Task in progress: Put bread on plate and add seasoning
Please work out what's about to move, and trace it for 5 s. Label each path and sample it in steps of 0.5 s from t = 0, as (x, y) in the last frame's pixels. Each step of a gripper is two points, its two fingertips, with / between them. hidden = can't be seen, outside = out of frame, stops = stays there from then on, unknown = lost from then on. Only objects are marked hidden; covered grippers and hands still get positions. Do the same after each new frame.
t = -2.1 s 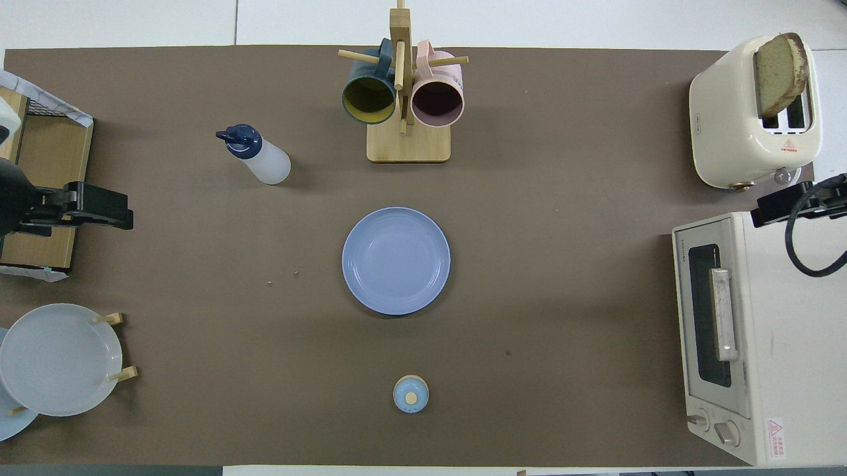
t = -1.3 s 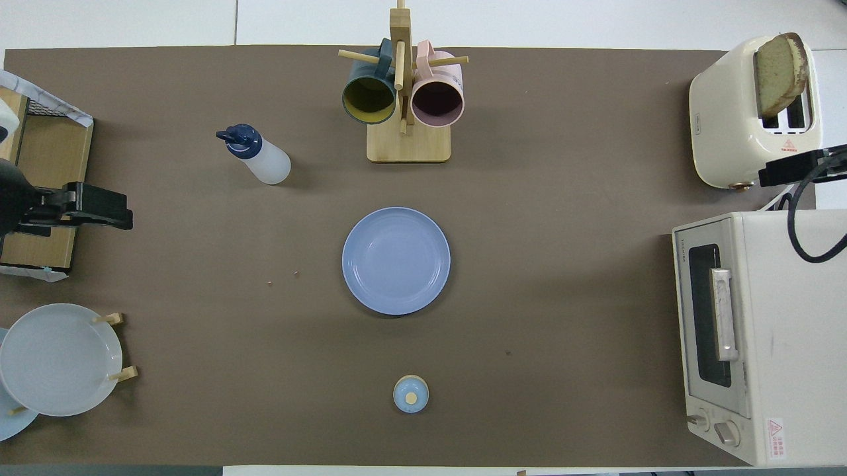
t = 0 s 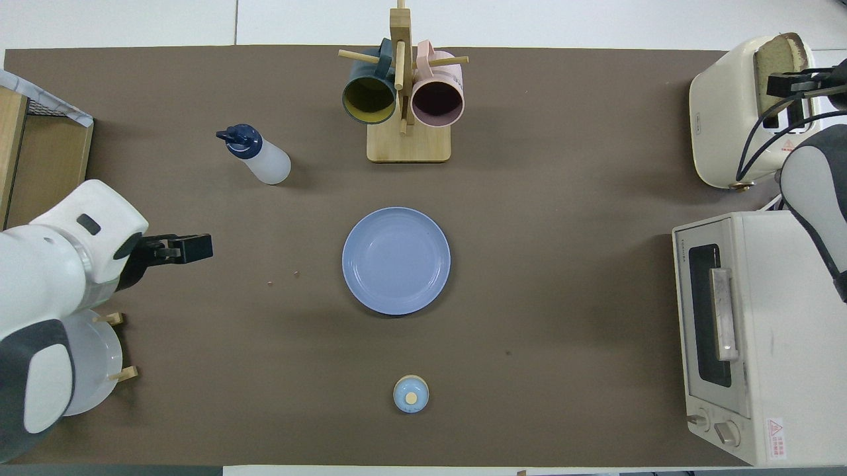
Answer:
bread slice: (776, 78) (780, 77) (783, 77) (781, 77) (747, 85) (596, 148) (540, 184) hidden (382, 251) stops
robot's left gripper: (203, 239)/(141, 242) (256, 235)/(201, 235) (281, 222)/(232, 221) (288, 212)/(240, 210) (293, 208)/(246, 206) (282, 185)/(236, 184) (280, 173)/(233, 172) (271, 158)/(224, 157) (284, 156)/(237, 157) (285, 148)/(239, 150) (279, 145)/(246, 147)
robot's right gripper: (834, 70)/(776, 77) (827, 59)/(805, 63) (818, 60)/(816, 61) (830, 62)/(827, 63) (770, 60)/(768, 61) (619, 114)/(617, 115) (508, 176)/(506, 176) (414, 228)/(412, 228) (387, 251)/(385, 252) (385, 261)/(384, 261) (389, 261)/(387, 261)

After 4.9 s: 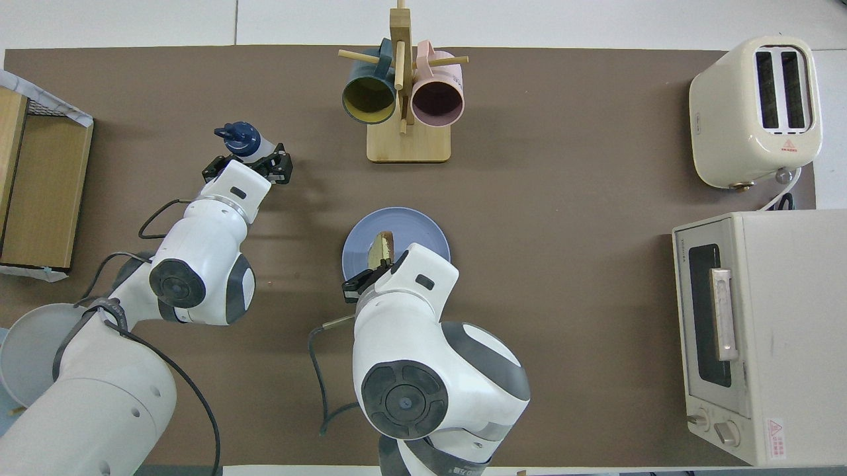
bread slice: (381, 258) (377, 250) (378, 251) (381, 258) (394, 263) (408, 268) stops
seasoning bottle with blue cap: (257, 152) (255, 149) (246, 131) (227, 109) (214, 107) (201, 106) (191, 132) (190, 158) (195, 189) (224, 215) (241, 236)
robot's left gripper: (280, 145)/(244, 147) (273, 143)/(250, 145) (264, 126)/(242, 128) (245, 105)/(223, 108) (237, 98)/(213, 97) (222, 112)/(197, 105) (212, 143)/(187, 132) (208, 176)/(187, 158) (205, 211)/(191, 187) (226, 237)/(218, 211) (241, 258)/(235, 232)
robot's right gripper: (387, 263)/(386, 264) (387, 254)/(385, 254) (388, 255)/(386, 256) (396, 264)/(395, 265) (420, 258)/(419, 259) (441, 267)/(438, 268) (464, 264)/(423, 272) (464, 256)/(412, 267) (457, 249)/(401, 253) (457, 244)/(400, 237) (445, 256)/(382, 246)

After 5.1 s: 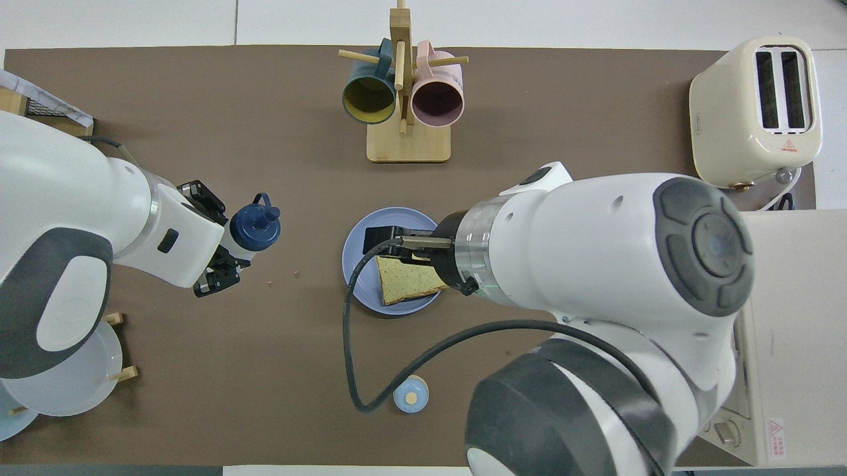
seasoning bottle with blue cap: (244, 239) (260, 251) (264, 255) (267, 257) stops
robot's left gripper: (241, 261)/(236, 235) (255, 275)/(251, 248) (259, 278)/(256, 250) (261, 281)/(258, 254) (263, 282)/(259, 255) stops
robot's right gripper: (444, 256)/(379, 246) (414, 229)/(340, 215) (339, 231)/(275, 224) (325, 231)/(278, 226) (321, 231)/(285, 227) (313, 230)/(293, 228) (305, 227)/(304, 227) (306, 225)/(303, 224) (315, 231)/(288, 227) (306, 244)/(285, 242) (302, 244)/(290, 243)

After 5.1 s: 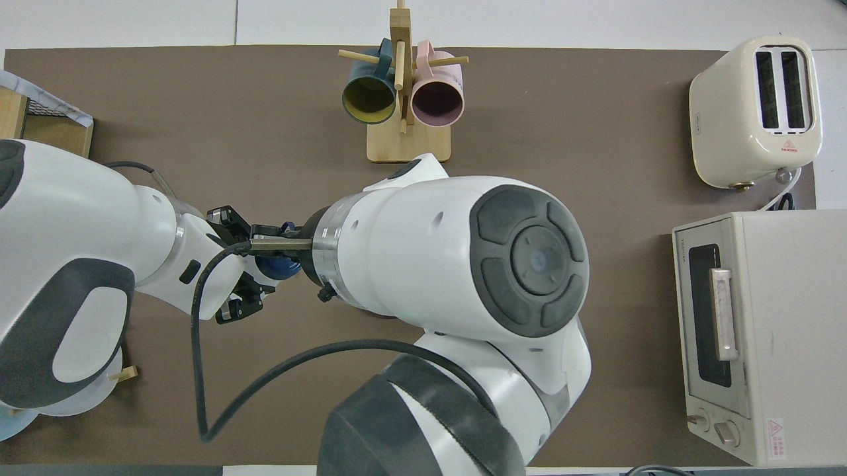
seasoning bottle with blue cap: (269, 262) (269, 262) (267, 261) (266, 259) (261, 252) (255, 244) (262, 248) (274, 257) (274, 257) (275, 252) (285, 252)
robot's left gripper: (267, 287)/(263, 260) (267, 288)/(264, 260) (266, 287)/(263, 260) (266, 285)/(263, 257) (265, 280)/(261, 252) (260, 273)/(255, 245) (258, 270)/(252, 243) (270, 283)/(266, 255) (271, 288)/(267, 261) (266, 270)/(261, 243) (277, 266)/(273, 237)
robot's right gripper: (304, 245)/(287, 243) (306, 245)/(280, 243) (302, 243)/(291, 242) (300, 240)/(290, 237) (297, 232)/(287, 227) (290, 218)/(281, 211) (285, 192)/(278, 184) (303, 171)/(291, 157) (409, 191)/(355, 155) (561, 180)/(504, 165) (689, 191)/(619, 187)

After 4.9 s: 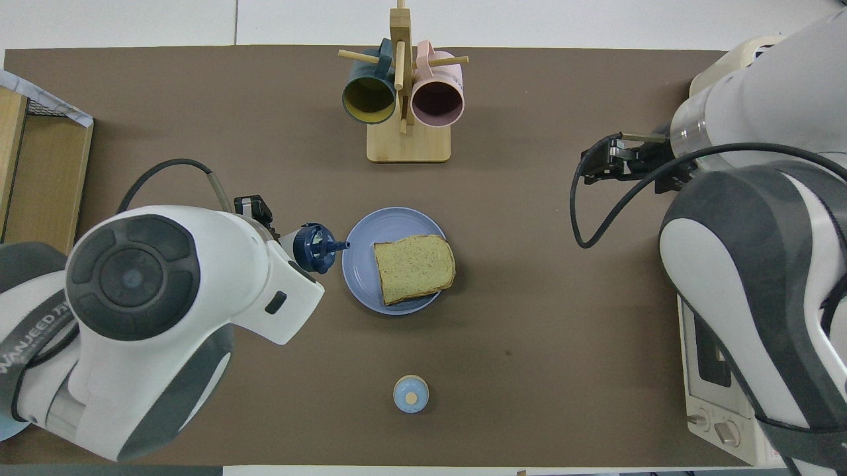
seasoning bottle with blue cap: (287, 251) (278, 255) (304, 262) (333, 266) (348, 266) (359, 265) (342, 247) (288, 197) (343, 235) (370, 264) (273, 183)
robot's left gripper: (275, 266)/(271, 237) (272, 267)/(270, 238) (291, 271)/(295, 243) (314, 271)/(322, 245) (331, 265)/(343, 240) (348, 270)/(362, 249) (324, 247)/(336, 224) (268, 199)/(277, 175) (328, 236)/(340, 215) (351, 262)/(365, 241) (254, 186)/(263, 162)
robot's right gripper: (656, 186)/(591, 178) (748, 213)/(672, 208) (798, 227)/(722, 225) (799, 226)/(724, 223) (809, 233)/(734, 230) (812, 231)/(736, 229) (813, 232)/(737, 229) (813, 226)/(738, 226) (824, 226)/(750, 226) stops

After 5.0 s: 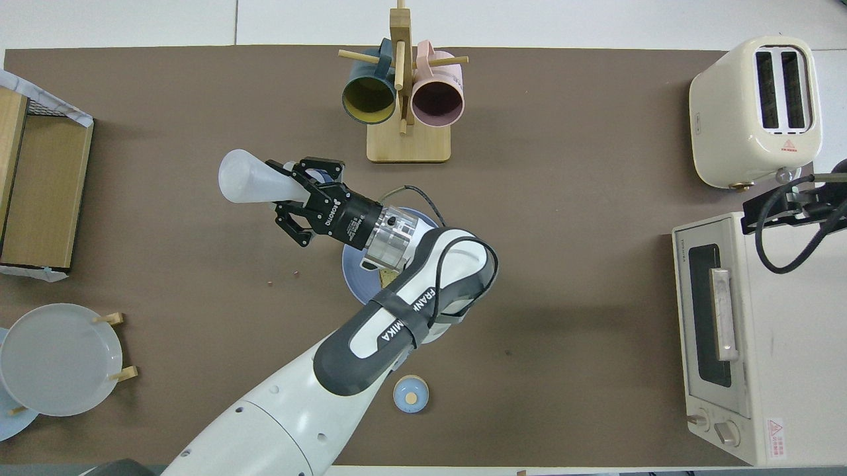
seasoning bottle with blue cap: (273, 182) (314, 205) (342, 242) (306, 232) (242, 204) hidden (152, 124) (179, 120) (209, 128) (229, 144) (245, 160)
robot's left gripper: (254, 186)/(263, 162) (298, 209)/(308, 186) (325, 245)/(335, 222) (296, 242)/(302, 216) (227, 216)/(225, 185) (172, 174)/(156, 144) (164, 151)/(142, 127) (195, 134)/(169, 120) (231, 131)/(206, 128) (249, 136)/(226, 137) (264, 154)/(244, 154)

